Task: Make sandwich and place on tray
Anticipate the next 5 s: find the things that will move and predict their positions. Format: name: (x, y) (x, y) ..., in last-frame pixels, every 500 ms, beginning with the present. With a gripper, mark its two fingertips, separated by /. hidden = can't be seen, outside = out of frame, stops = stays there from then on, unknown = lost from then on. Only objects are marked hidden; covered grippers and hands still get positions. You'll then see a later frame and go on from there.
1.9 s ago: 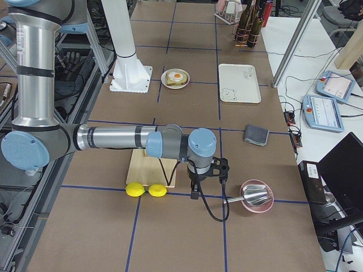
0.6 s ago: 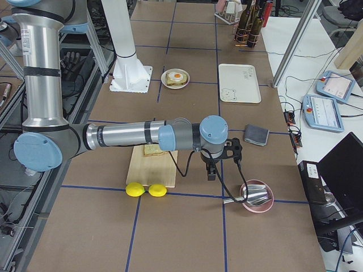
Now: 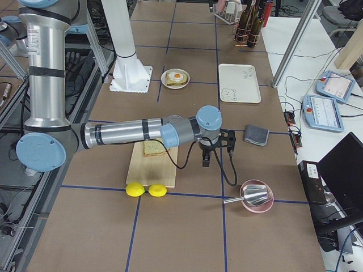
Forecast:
robot's left gripper: (211, 8)/(211, 11) (211, 15)/(211, 17) (208, 25)/(209, 27) (206, 30)/(208, 32) stops
robot's right gripper: (208, 145)/(206, 163) (195, 138)/(194, 155) (176, 134)/(173, 149) (165, 141)/(162, 155) (161, 146)/(159, 157) (158, 148)/(157, 157) (157, 150)/(156, 157) (156, 152)/(156, 154) (157, 148)/(156, 150) (161, 141)/(161, 142) (171, 124)/(171, 125)

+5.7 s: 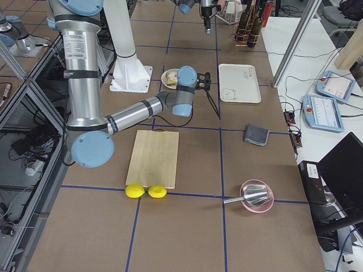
robot's left gripper: (206, 32)/(208, 34) (207, 32)/(208, 35) (207, 32)/(208, 35) (207, 33)/(208, 35) (207, 35)/(209, 37) (198, 44)/(201, 47) (184, 58)/(186, 62) (179, 65)/(180, 68) (176, 68)/(177, 71) stops
robot's right gripper: (191, 84)/(191, 84) (181, 71)/(181, 72) (175, 72)/(175, 73) (178, 75)/(178, 76) (181, 73)/(180, 79) (187, 71)/(185, 84) (190, 77)/(189, 88) (192, 80)/(191, 91) stops

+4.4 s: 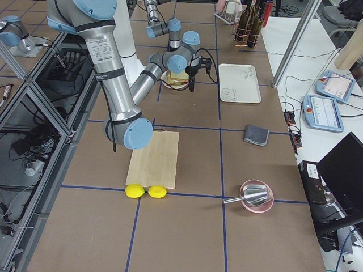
plain bread slice: (178, 78) (178, 77) (180, 77) (191, 70) (209, 69) (225, 70) (237, 73) (239, 74) (241, 75) stops
round white plate: (175, 79) (176, 80) (178, 80) (187, 74) (205, 75) (221, 76) (233, 79) (235, 79) stops
bread slice with fried egg: (177, 79) (178, 80) (179, 80) (189, 74) (206, 75) (222, 76) (233, 79) (235, 79) stops
robot's left gripper: (175, 70)/(176, 72) (175, 70)/(175, 71) (177, 68)/(177, 68) (185, 64)/(186, 64) (202, 66)/(203, 67) (216, 70)/(217, 71) (223, 74)/(224, 74) (225, 75)/(225, 75) (222, 69)/(230, 69) (216, 53)/(222, 55) (213, 30)/(215, 34)
robot's right gripper: (192, 79)/(191, 91) (192, 79)/(192, 91) (194, 83)/(193, 94) (192, 90)/(192, 102) (189, 99)/(190, 111) (186, 114)/(190, 127) (187, 123)/(192, 137) (189, 126)/(193, 140) (191, 126)/(194, 141) (194, 126)/(197, 141) (198, 138)/(199, 153)

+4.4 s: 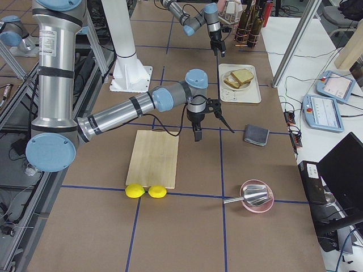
robot's left gripper: (217, 56)/(224, 58) (213, 34)/(215, 38) (216, 12)/(216, 17) outside outside stops
robot's right gripper: (193, 126)/(196, 140) (197, 134)/(199, 150) (198, 149)/(198, 167) (197, 155)/(198, 174) (198, 156)/(198, 175) (198, 156)/(198, 176) (197, 165)/(195, 186) (197, 171)/(195, 191) stops

